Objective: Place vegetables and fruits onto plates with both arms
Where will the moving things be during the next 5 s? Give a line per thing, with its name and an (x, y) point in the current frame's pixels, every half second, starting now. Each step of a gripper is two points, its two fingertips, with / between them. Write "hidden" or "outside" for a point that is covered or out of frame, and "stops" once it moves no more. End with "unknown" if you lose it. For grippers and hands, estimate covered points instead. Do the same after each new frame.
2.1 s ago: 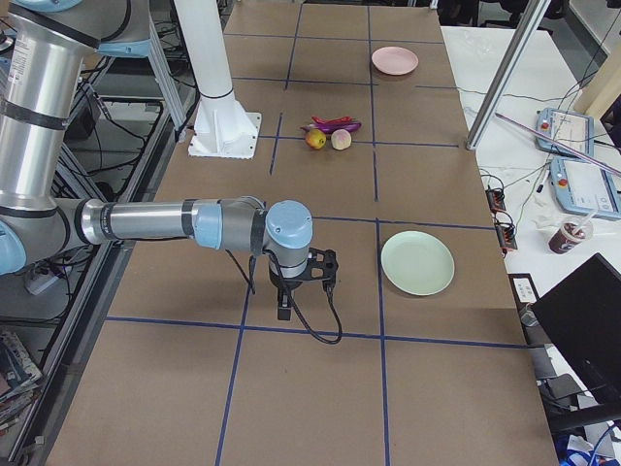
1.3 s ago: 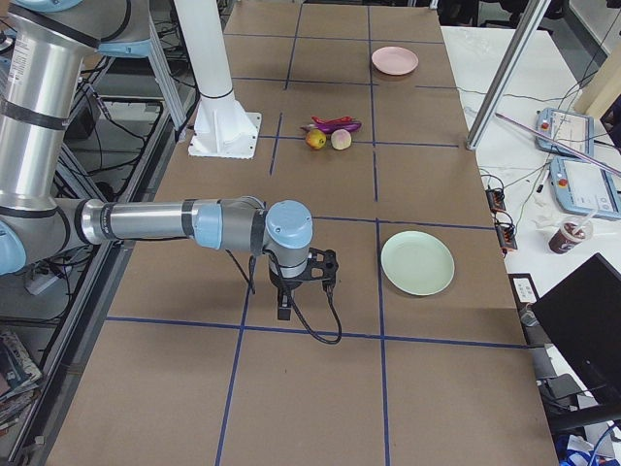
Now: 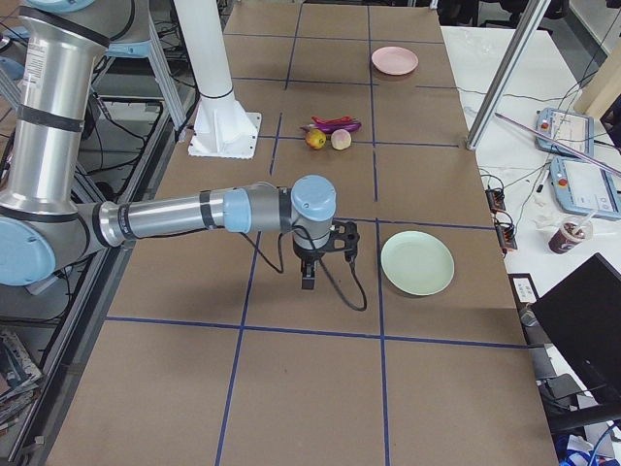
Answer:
pale pink peach: (341, 140) (341, 140) (341, 140) (341, 140) (341, 140) (341, 139) (344, 137) (369, 155) (398, 192) (418, 238) (422, 262)
robot's left gripper: outside outside outside outside outside/(329, 2) outside/(330, 4) (335, 1)/(332, 8) (341, 22)/(340, 28) (339, 55)/(338, 62) (330, 87)/(331, 96) (333, 107)/(334, 118)
robot's right gripper: (317, 243)/(316, 274) (343, 184)/(344, 209) (342, 141)/(344, 161) (346, 124)/(350, 141) (345, 129)/(349, 144) (341, 131)/(345, 147) (343, 132)/(345, 145) (369, 134)/(369, 149) (402, 186)/(401, 201) (425, 242)/(426, 259) (426, 260)/(428, 279)

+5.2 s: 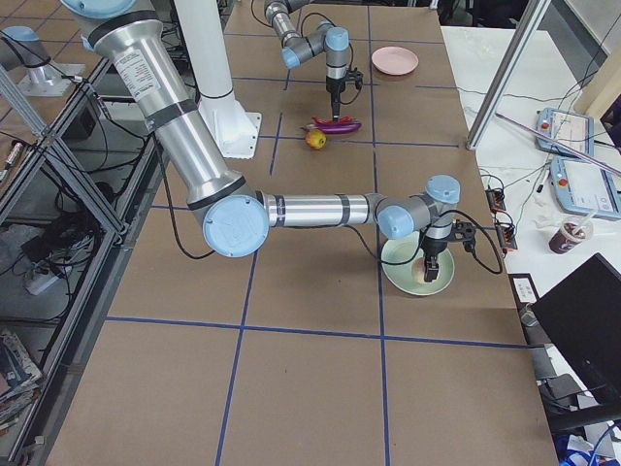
purple eggplant: (333, 127) (333, 127) (333, 127) (333, 127) (342, 116) (356, 97) (370, 79) (389, 63) (404, 49) stops
robot's left gripper: (334, 111)/(335, 123) (334, 120)/(335, 129) (332, 124)/(333, 133) (331, 127)/(332, 136) (331, 131)/(331, 136) (346, 109)/(347, 113) (373, 73)/(375, 77) (393, 51)/(394, 55) (401, 53)/(403, 57) (404, 48)/(408, 59) (403, 50)/(409, 60)
robot's right gripper: (426, 262)/(428, 280) (428, 259)/(433, 283) (428, 257)/(433, 282) (426, 257)/(431, 281) (425, 255)/(429, 280) (426, 247)/(430, 273) (402, 206)/(399, 233) (353, 145)/(343, 167) (319, 115)/(307, 132) (319, 118)/(307, 133) (318, 127)/(305, 139)

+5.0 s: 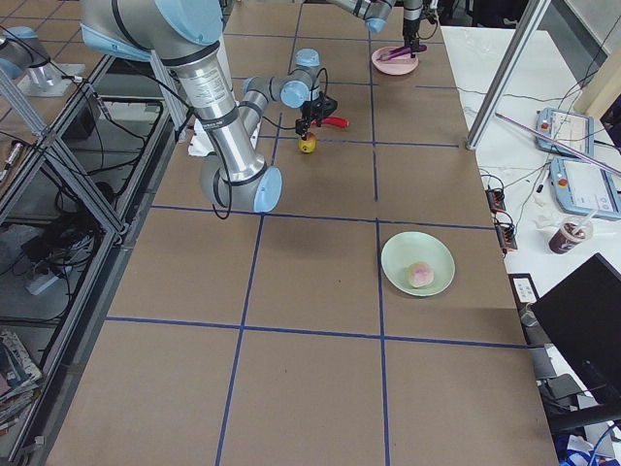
yellow-red pomegranate: (307, 144) (307, 144) (312, 144) (330, 146) (348, 148) (368, 157) (395, 187) (413, 214) (413, 232) (412, 244) (409, 243)
red chili pepper: (330, 121) (330, 121) (330, 121) (330, 121) (330, 121) (330, 121) (330, 121) (338, 115) (366, 91) (386, 74) (387, 68)
robot's left gripper: (403, 50)/(409, 60) (403, 50)/(410, 60) (403, 50)/(411, 59) (402, 54)/(410, 63) (379, 81)/(386, 89) (347, 110)/(347, 118) (342, 118)/(338, 126) (341, 121)/(340, 124) (371, 94)/(371, 97) (398, 65)/(400, 69) (402, 54)/(403, 58)
robot's right gripper: (318, 127)/(305, 140) (315, 131)/(302, 141) (314, 137)/(300, 146) (313, 140)/(300, 148) (336, 131)/(324, 142) (371, 149)/(362, 161) (397, 175)/(392, 189) (417, 213)/(415, 229) (418, 237)/(417, 253) (408, 236)/(408, 253) (400, 209)/(401, 229)

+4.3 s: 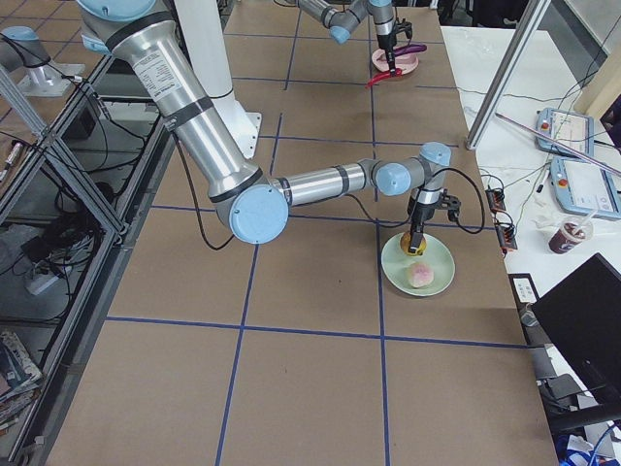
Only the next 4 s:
red chili pepper: (385, 76) (387, 70) (388, 64) (390, 59) stops
robot's left gripper: (393, 72)/(394, 75) (402, 57)/(403, 60) (401, 50)/(402, 56) (397, 45)/(399, 54) (385, 26)/(386, 33) (373, 3)/(371, 11) outside outside outside
robot's right gripper: (411, 236)/(410, 252) (405, 223)/(406, 242) (380, 177)/(380, 198) (342, 162)/(339, 184) (331, 180)/(328, 204) (324, 217)/(322, 245) (310, 246)/(310, 277) (301, 257)/(301, 289) (304, 259)/(305, 292)

